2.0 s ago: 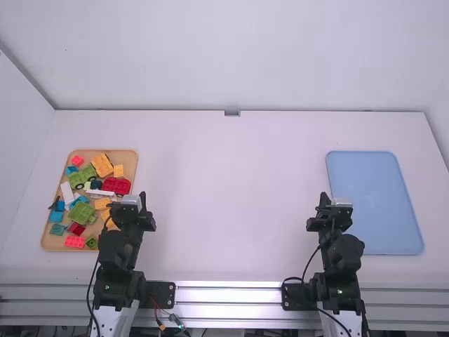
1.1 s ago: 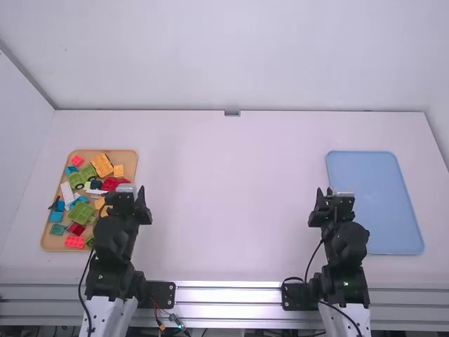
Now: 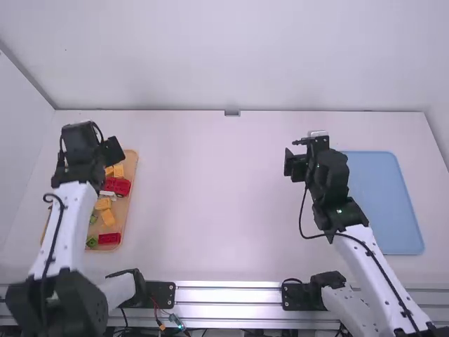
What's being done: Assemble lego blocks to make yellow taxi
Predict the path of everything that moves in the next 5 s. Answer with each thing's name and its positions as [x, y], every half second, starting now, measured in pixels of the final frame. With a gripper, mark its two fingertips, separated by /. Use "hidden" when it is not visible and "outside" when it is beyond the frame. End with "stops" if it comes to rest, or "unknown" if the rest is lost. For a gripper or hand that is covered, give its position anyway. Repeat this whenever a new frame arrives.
yellow wheeled lego car base: [102, 165] [102, 165] [102, 165] [102, 165] [102, 165] [102, 165] [103, 166] [102, 162] [126, 146] [190, 170] [227, 208]
robot's left gripper: [88, 157]/[114, 146] [79, 167]/[105, 152] [88, 173]/[111, 160] [97, 174]/[115, 163] [95, 170]/[114, 158] [94, 170]/[112, 158] [96, 174]/[114, 162] [100, 174]/[113, 166] [105, 155]/[120, 149] [188, 177]/[199, 187] [223, 202]/[224, 217]
robot's right gripper: [288, 150]/[316, 146] [271, 144]/[303, 137] [270, 145]/[303, 137] [270, 145]/[303, 138] [270, 146]/[303, 139] [271, 147]/[303, 140] [270, 147]/[303, 140] [270, 147]/[303, 140] [271, 147]/[303, 140] [271, 149]/[303, 141] [278, 154]/[312, 146]

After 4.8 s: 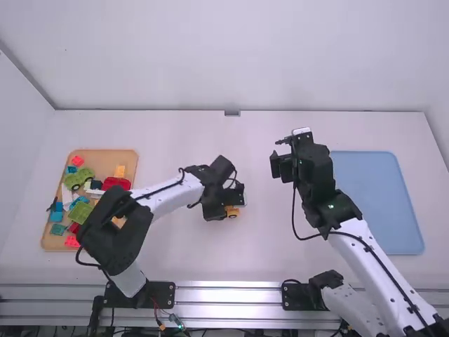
robot's left gripper: [217, 201]/[220, 216] [223, 202]/[224, 217] [222, 195]/[224, 221] [174, 155]/[194, 171] [104, 172]/[131, 160] [104, 168]/[127, 163] [111, 170]/[126, 169] [113, 173]/[127, 172] [115, 174]/[127, 173] [118, 174]/[125, 173] [117, 178]/[126, 177]
robot's right gripper: [275, 152]/[309, 144] [277, 156]/[312, 148] [276, 156]/[311, 147] [276, 155]/[311, 146] [276, 153]/[311, 144] [264, 151]/[297, 140] stops

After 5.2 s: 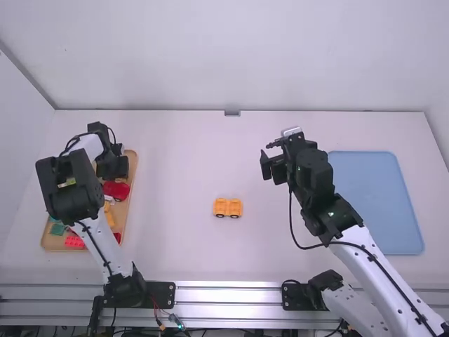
small yellow lego brick: [120, 175] [143, 165] [167, 156] [190, 147] [212, 155] [229, 162] [229, 162] [229, 162] [230, 158] [232, 152] [243, 161]
robot's left gripper: [117, 179]/[126, 177] [118, 179]/[125, 178] [119, 151]/[126, 149] [194, 145]/[198, 150] [232, 160]/[233, 167] [232, 161]/[233, 168] [232, 162]/[233, 168] [232, 162]/[233, 169] [234, 158]/[234, 165] [235, 148]/[235, 163] [226, 151]/[235, 170]
robot's right gripper: [263, 151]/[296, 140] [263, 151]/[296, 140] [258, 143]/[288, 133] [237, 151]/[250, 131] [237, 166]/[238, 146] [228, 171]/[226, 153] [227, 165]/[227, 154] [227, 164]/[227, 155] [227, 159]/[227, 151] [229, 152]/[229, 144] [245, 142]/[247, 138]

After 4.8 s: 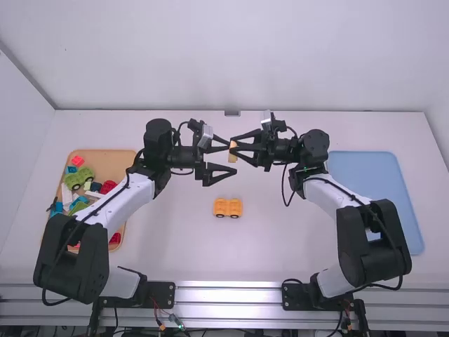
small yellow lego brick: [233, 152] [257, 176] [268, 196] [266, 202] [262, 206] [257, 209] stops
robot's left gripper: [232, 147]/[236, 171] [217, 143]/[232, 162] [215, 137]/[231, 156] [207, 138]/[227, 153] [205, 139]/[226, 152] [203, 139]/[224, 152] [203, 139]/[224, 152] [193, 138]/[216, 149] [211, 155]/[221, 182] [222, 186]/[221, 215] [225, 192]/[222, 220]
robot's right gripper: [232, 148]/[233, 140] [255, 164]/[261, 164] [269, 189]/[276, 192] [268, 193]/[272, 200] [267, 201]/[269, 209] [262, 196]/[266, 221] [265, 190]/[275, 215] [275, 155]/[303, 151] [264, 187]/[269, 162] [264, 202]/[260, 173] [254, 214]/[254, 186]

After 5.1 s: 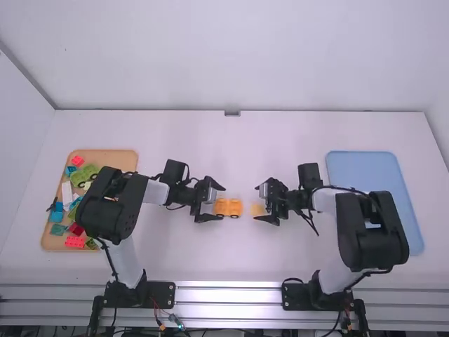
small yellow lego brick: [257, 209] [257, 209] [257, 209] [250, 204] [242, 201] [239, 203] stops
robot's left gripper: [225, 191]/[223, 218] [225, 192]/[223, 219] [226, 192]/[223, 219] [228, 193]/[225, 220] [230, 200]/[229, 218] stops
robot's right gripper: [255, 217]/[256, 189] [256, 217]/[257, 198] [255, 215]/[255, 205] [253, 212]/[253, 206] [237, 204]/[237, 197] [235, 208]/[236, 201] [235, 209]/[236, 202] [235, 209]/[236, 202] [235, 209]/[236, 201] stops

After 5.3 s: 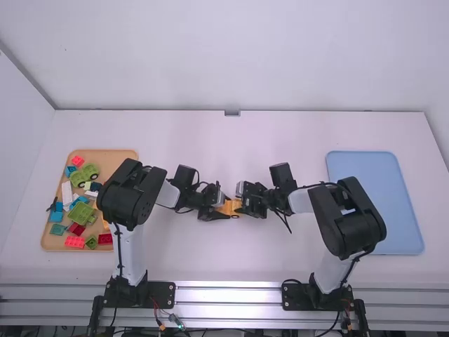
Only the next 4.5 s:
robot's right gripper: [235, 210]/[236, 197] [231, 207]/[232, 193] [245, 202]/[246, 197] [241, 206]/[242, 202] [242, 198]/[242, 198] [233, 205]/[233, 205] [233, 204]/[233, 204] [231, 204]/[231, 204] [236, 193]/[239, 178] [244, 185]/[256, 159]

